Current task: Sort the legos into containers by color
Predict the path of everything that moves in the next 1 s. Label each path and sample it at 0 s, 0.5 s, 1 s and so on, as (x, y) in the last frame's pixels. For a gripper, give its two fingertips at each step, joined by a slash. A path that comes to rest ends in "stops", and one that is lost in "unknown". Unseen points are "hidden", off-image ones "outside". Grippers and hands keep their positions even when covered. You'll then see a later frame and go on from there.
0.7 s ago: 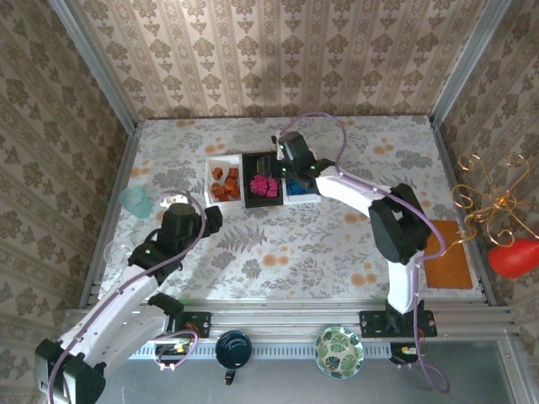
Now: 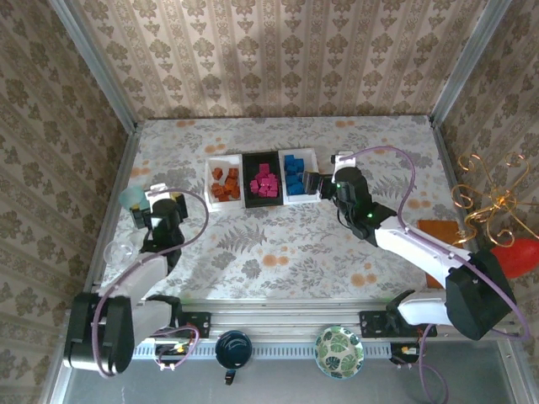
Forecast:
robot's left gripper: (140, 205)/(171, 196) (157, 198)/(187, 196) (156, 191)/(185, 189)
robot's right gripper: (311, 172)/(341, 171) (351, 166)/(384, 167) (363, 189)/(393, 190)

